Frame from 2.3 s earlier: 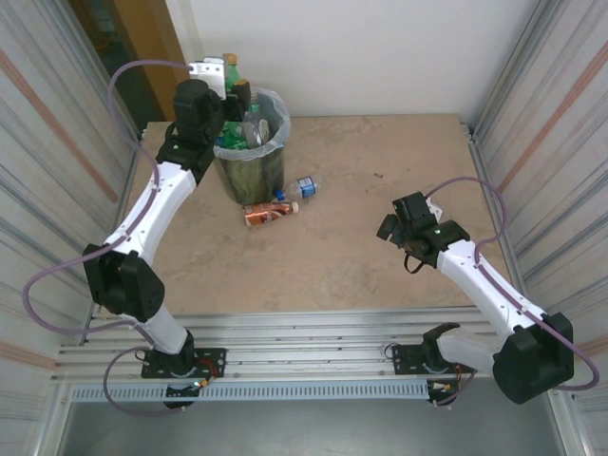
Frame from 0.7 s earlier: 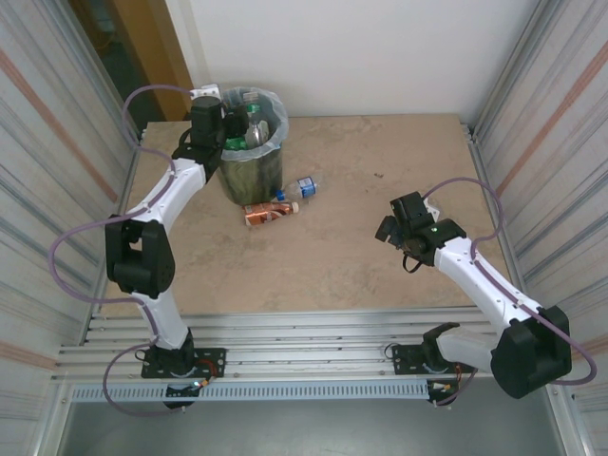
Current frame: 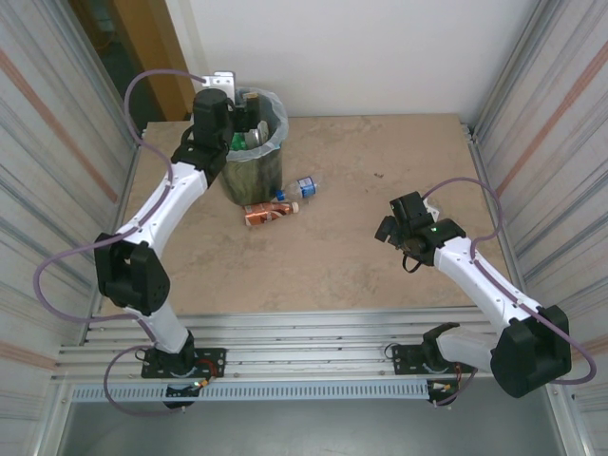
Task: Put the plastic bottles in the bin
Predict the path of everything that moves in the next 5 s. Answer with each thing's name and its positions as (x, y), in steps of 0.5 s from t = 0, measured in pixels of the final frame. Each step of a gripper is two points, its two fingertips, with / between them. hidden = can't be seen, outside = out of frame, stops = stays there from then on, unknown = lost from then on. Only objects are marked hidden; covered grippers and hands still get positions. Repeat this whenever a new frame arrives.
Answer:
robot's left gripper: (213, 97)/(249, 98) (212, 103)/(252, 111) (237, 158)/(270, 178) (257, 192)/(283, 215) (270, 203)/(289, 228) (269, 198)/(287, 224) (262, 196)/(281, 221) (263, 203)/(279, 225) (264, 207)/(279, 228) (267, 207)/(282, 228) (270, 208)/(283, 228)

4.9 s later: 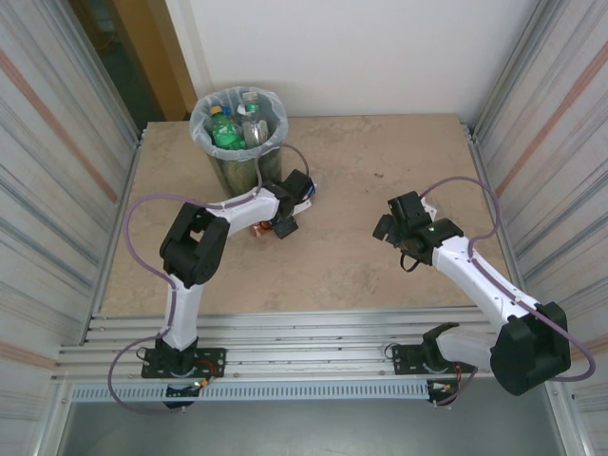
orange-brown plastic bottle: (277, 219) (281, 222) (286, 213) (292, 201) (288, 163) (257, 112) (245, 107) (246, 115) (244, 130) stops
robot's left gripper: (269, 207)/(283, 228) (274, 213)/(283, 227) (284, 217)/(292, 231) (290, 195)/(301, 209) (290, 158)/(304, 170) (245, 99)/(264, 102) (236, 101)/(253, 99) (230, 109)/(252, 104) (221, 111)/(247, 106) (234, 105)/(259, 105) (268, 114)/(294, 123)

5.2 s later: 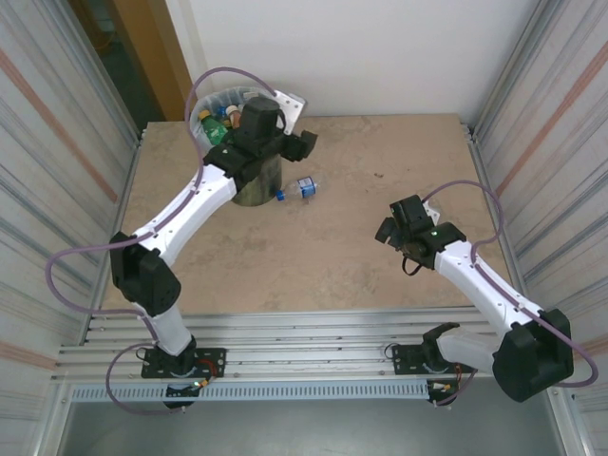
clear bottle with blue label: (301, 188) (301, 188) (301, 188) (301, 188) (301, 188) (303, 189) (305, 190) (307, 191) (312, 158) (304, 132) (276, 116)
robot's left gripper: (284, 121)/(310, 134) (307, 140)/(328, 157) (312, 156)/(330, 174) (309, 166)/(328, 185) (308, 173)/(326, 192) (306, 179)/(322, 197) (309, 184)/(320, 196) (314, 181)/(326, 192) (322, 130)/(338, 142) (304, 105)/(323, 115) (261, 87)/(281, 91)
robot's right gripper: (388, 233)/(419, 249) (397, 232)/(428, 250) stops

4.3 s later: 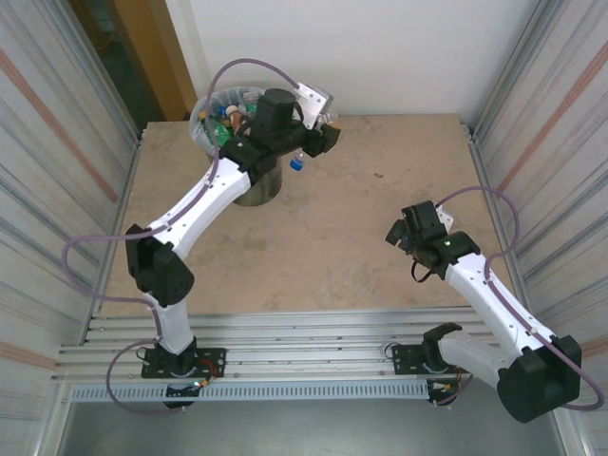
clear bottle with blue label: (314, 139) (287, 122) (260, 106) (258, 109) (264, 117) stops
robot's left gripper: (317, 116)/(335, 128) (278, 90)/(298, 96) (243, 82)/(263, 83) (252, 91)/(271, 92) (242, 100)/(267, 100) (242, 90)/(265, 91) (244, 86)/(268, 88) (242, 95)/(265, 97) (245, 91)/(270, 94) (197, 93)/(237, 97) (162, 189)/(204, 186)
robot's right gripper: (399, 234)/(430, 252) (399, 234)/(430, 252) (399, 235)/(430, 253) (399, 235)/(430, 253) (397, 235)/(428, 253) (396, 235)/(427, 252) (396, 236)/(426, 253) (395, 235)/(426, 253) (396, 235)/(427, 253) (408, 224)/(441, 240) (427, 221)/(464, 233)

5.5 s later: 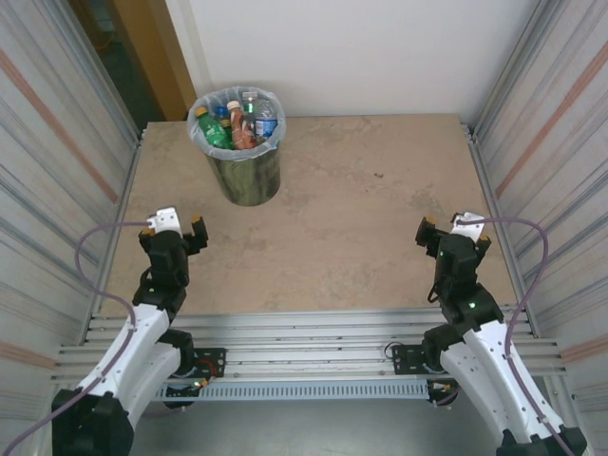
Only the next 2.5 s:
robot's left gripper: (156, 226)/(193, 218) (166, 227)/(201, 224) (179, 222)/(212, 223) (192, 214)/(224, 218) stops
robot's right gripper: (434, 219)/(472, 231) (427, 224)/(463, 233) (420, 220)/(454, 227) (407, 216)/(438, 219) (408, 212)/(438, 215) (405, 208)/(435, 211)

